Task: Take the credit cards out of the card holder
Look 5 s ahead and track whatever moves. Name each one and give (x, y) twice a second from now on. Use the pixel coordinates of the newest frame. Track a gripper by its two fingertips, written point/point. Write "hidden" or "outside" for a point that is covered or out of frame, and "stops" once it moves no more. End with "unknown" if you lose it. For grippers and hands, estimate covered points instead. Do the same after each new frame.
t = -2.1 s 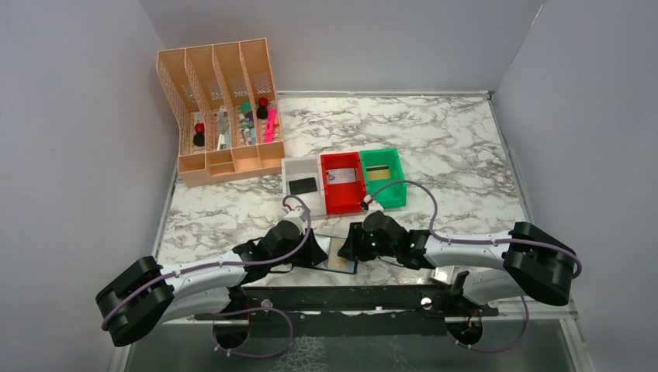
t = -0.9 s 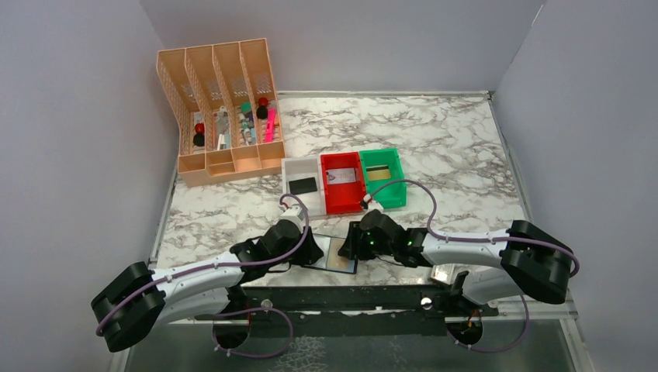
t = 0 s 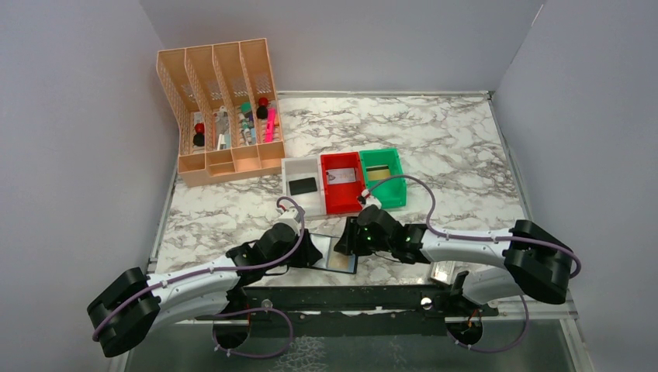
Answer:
robot's left gripper: (315, 255)/(322, 255) (315, 255)/(322, 256) (315, 255)/(322, 256) (315, 255)/(322, 255) (315, 255)/(322, 256) (305, 246)/(319, 248) (302, 252)/(310, 252) (307, 254)/(311, 254) stops
robot's right gripper: (336, 248)/(345, 247) (339, 251)/(349, 251) (340, 251)/(349, 251) (336, 251)/(345, 251) (328, 251)/(337, 251) (338, 250)/(348, 249) (337, 250)/(345, 249) (325, 248)/(336, 244) (311, 251)/(323, 246) (326, 253)/(339, 248) (347, 250)/(364, 244)

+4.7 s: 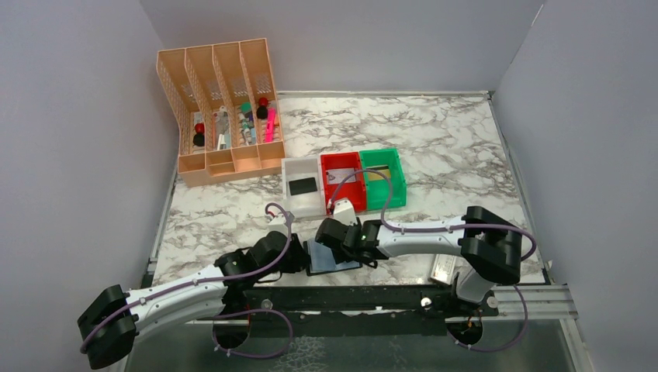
robot's right gripper: (340, 252)/(355, 246) (346, 252)/(365, 245) (343, 250)/(352, 247) (328, 243)/(343, 237) (312, 267)/(332, 254) (317, 262)/(329, 255) (327, 258)/(331, 256) (343, 250)/(353, 248) (357, 243)/(368, 241) (318, 261)/(332, 253) (315, 260)/(326, 253)

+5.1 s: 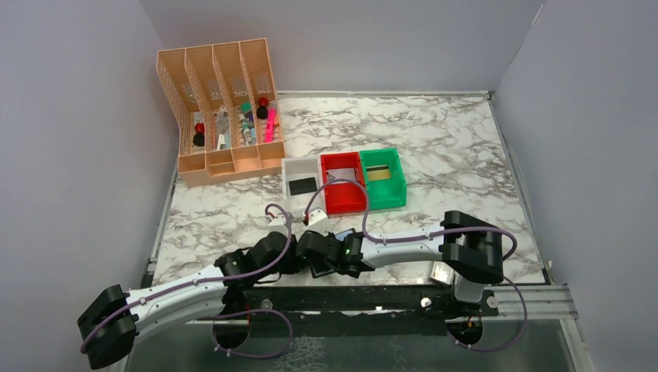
robot's right gripper: (317, 258)/(326, 253) (322, 255)/(322, 255) (322, 258)/(333, 252) (325, 261)/(329, 259) (331, 261)/(331, 261) (336, 253)/(336, 253) stops

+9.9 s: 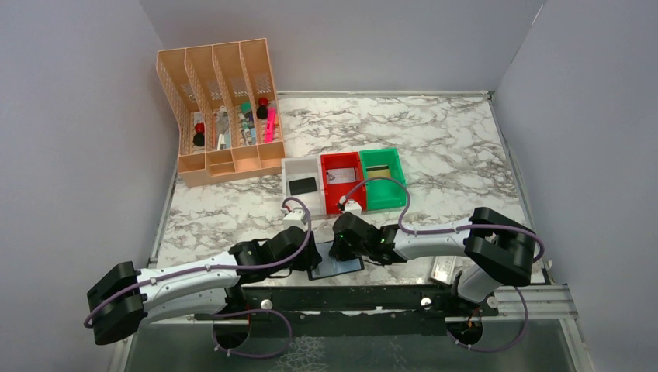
black card holder with clear sleeves: (335, 259) (335, 259) (335, 259) (335, 259) (338, 259) (345, 259) (352, 259) (352, 259) (350, 258) stops
robot's left gripper: (312, 258)/(321, 259) (310, 259)/(319, 261) (311, 259)/(320, 260) (312, 259)/(321, 260) (311, 259)/(320, 260) (321, 256)/(330, 257) (330, 255)/(338, 256) (337, 255)/(345, 257) (326, 255)/(334, 256) stops
robot's right gripper: (333, 252)/(333, 252) (333, 252)/(333, 252) (333, 252)/(333, 252) (333, 252)/(333, 252) (333, 252)/(333, 252) (333, 252)/(333, 252) (350, 252)/(352, 252) (351, 252)/(352, 252) (347, 256)/(351, 255) (343, 254)/(343, 254) (343, 252)/(343, 252)

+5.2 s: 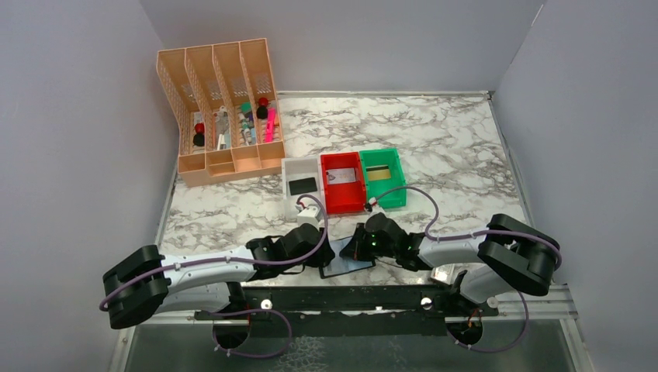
black card holder with clear sleeves: (345, 257) (345, 257) (345, 257) (345, 257) (345, 257) (345, 257) (347, 257) (354, 257) (360, 259) stops
robot's left gripper: (325, 253)/(334, 255) (321, 249)/(332, 250) (319, 242)/(331, 244) (324, 237)/(336, 239) (329, 238)/(340, 240) (337, 241)/(346, 244) (337, 252)/(345, 254) (344, 253)/(352, 255) (363, 255)/(371, 258) (374, 257)/(383, 262) (351, 248)/(362, 253)
robot's right gripper: (343, 252)/(343, 252) (344, 252)/(344, 252) (345, 252)/(345, 252) (345, 252)/(345, 252) (345, 252)/(345, 252) (345, 252)/(345, 252) (345, 251)/(346, 252) (357, 248)/(364, 248) (384, 239)/(392, 241) (384, 241)/(392, 242) (375, 256)/(382, 256)

